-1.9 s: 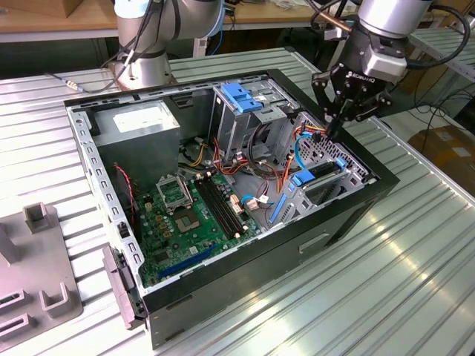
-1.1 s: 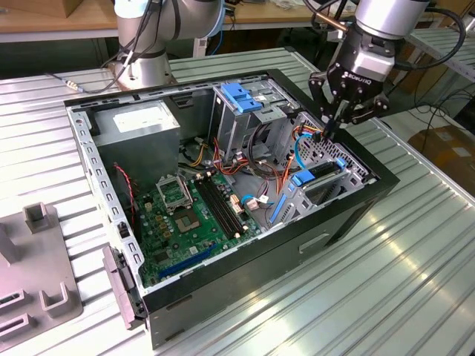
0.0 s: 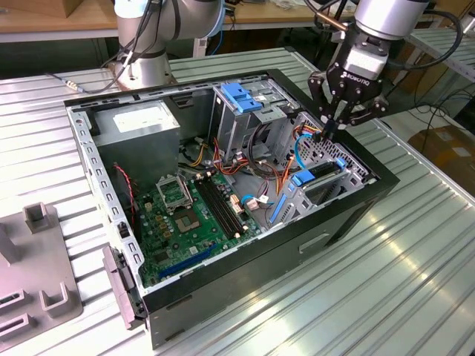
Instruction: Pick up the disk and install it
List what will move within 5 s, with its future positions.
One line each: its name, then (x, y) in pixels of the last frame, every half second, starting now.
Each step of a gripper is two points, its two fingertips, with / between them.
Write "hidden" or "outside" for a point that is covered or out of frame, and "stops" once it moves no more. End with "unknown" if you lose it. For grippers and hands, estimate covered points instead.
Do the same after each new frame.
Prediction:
black power cable connector: (327, 136) (326, 137) (324, 138) (324, 139) (323, 141) (325, 145) (325, 146) (325, 148) (325, 149) (324, 151) (326, 155)
gripper: (326, 132)/(330, 134) (326, 133)/(329, 134) (324, 133)/(327, 135) (323, 134)/(326, 136) (323, 135)/(326, 136) (325, 138)/(328, 140) (327, 140)/(330, 142) (326, 141)/(329, 143) (326, 141)/(329, 144) (326, 142)/(328, 145) (330, 147)/(332, 149)

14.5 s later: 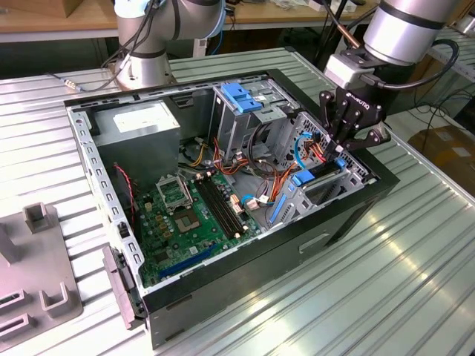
gripper: (331, 155)/(331, 155) (332, 153)/(332, 153) (333, 150)/(333, 150) (333, 148)/(333, 148) (333, 147)/(333, 147) (335, 144)/(335, 144) (336, 142)/(337, 142) (334, 142)/(334, 142) (331, 142)/(331, 142) (328, 140)/(328, 140) (324, 135)/(324, 136)

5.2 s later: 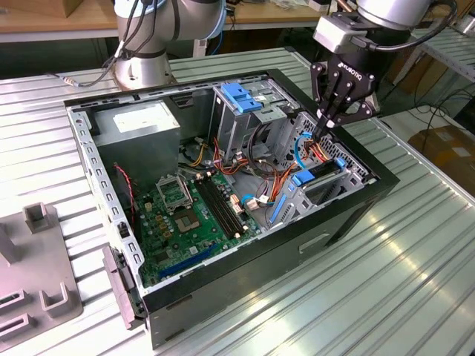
gripper: (322, 132)/(322, 132) (321, 132)/(321, 132) (321, 131)/(321, 131) (321, 131)/(321, 131) (319, 132)/(319, 132) (319, 132)/(319, 133) (315, 130)/(320, 136) (314, 129)/(319, 135) (314, 128)/(320, 133) (313, 128)/(319, 133) (311, 133)/(317, 138)

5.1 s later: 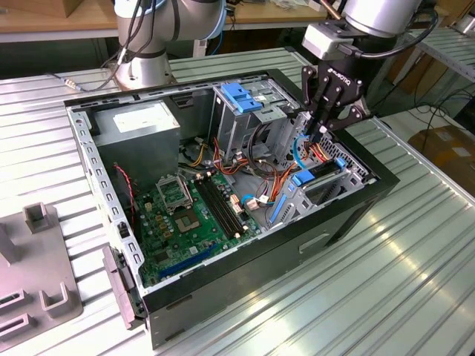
blue SATA cable connector: (313, 139) (312, 141) (313, 143) (315, 146) (315, 146) (315, 146) (316, 148) (318, 152) (317, 153) stops
gripper: (311, 133)/(316, 138) (314, 137)/(314, 137) (317, 141)/(320, 144) (318, 144)/(322, 146) (316, 144)/(322, 148) (318, 146)/(320, 148) (320, 148)/(322, 150) (321, 153)/(324, 155) (320, 154)/(322, 156) (317, 152)/(319, 154) (316, 152)/(319, 154)

